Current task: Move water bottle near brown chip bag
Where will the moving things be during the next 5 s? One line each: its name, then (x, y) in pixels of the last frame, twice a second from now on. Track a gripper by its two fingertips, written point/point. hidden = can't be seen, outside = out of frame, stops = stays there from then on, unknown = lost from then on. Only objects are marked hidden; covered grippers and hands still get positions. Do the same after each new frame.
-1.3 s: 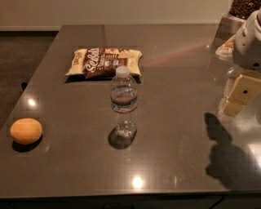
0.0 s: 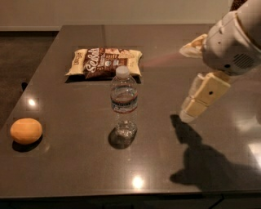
clear plastic water bottle: (124, 102) (124, 102) (124, 102) (124, 102) (124, 100) (133, 88) (139, 76) (136, 63) (130, 55) (126, 57) (122, 60)
robot gripper: (185, 119)/(180, 51) (161, 119)/(159, 54) (136, 118)/(139, 58) (117, 117)/(122, 63) (112, 106)/(115, 78) (120, 90)/(124, 66) (127, 76)/(132, 54) (124, 60)/(130, 43) (119, 52)/(124, 37) (115, 55)/(119, 41) (111, 58)/(115, 44)

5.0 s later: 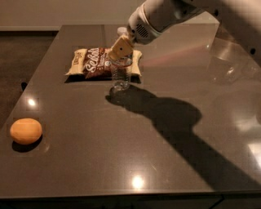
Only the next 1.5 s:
robot gripper: (111, 58)/(115, 44) (109, 61)/(113, 43) (106, 64)/(112, 41) (105, 66)/(111, 40)

